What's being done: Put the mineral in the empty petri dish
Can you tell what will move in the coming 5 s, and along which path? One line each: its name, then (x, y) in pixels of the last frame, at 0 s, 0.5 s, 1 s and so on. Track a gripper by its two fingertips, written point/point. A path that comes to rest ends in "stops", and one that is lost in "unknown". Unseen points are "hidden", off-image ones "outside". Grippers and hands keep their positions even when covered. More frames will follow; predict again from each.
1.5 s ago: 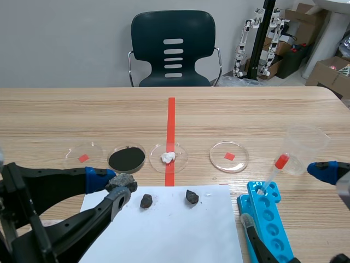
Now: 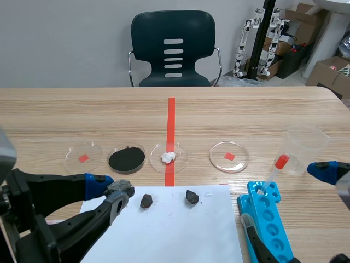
dark gray mineral rock: (120, 189) (110, 192) (94, 177) (77, 147) hidden hidden hidden hidden (85, 153) stops
robot's left gripper: (111, 187)/(118, 194) (102, 189)/(108, 193) (87, 176)/(93, 178) (69, 146)/(75, 147) (78, 150)/(84, 150) (81, 149)/(86, 148) (78, 151)/(84, 150) (71, 151)/(89, 149) (58, 150)/(98, 146) (57, 119)/(100, 120) (57, 121)/(100, 122)

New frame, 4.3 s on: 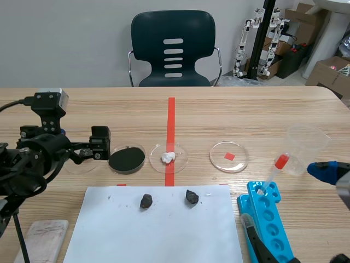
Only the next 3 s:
robot's left gripper: (64, 135)/(105, 133) (57, 121)/(100, 121) stops

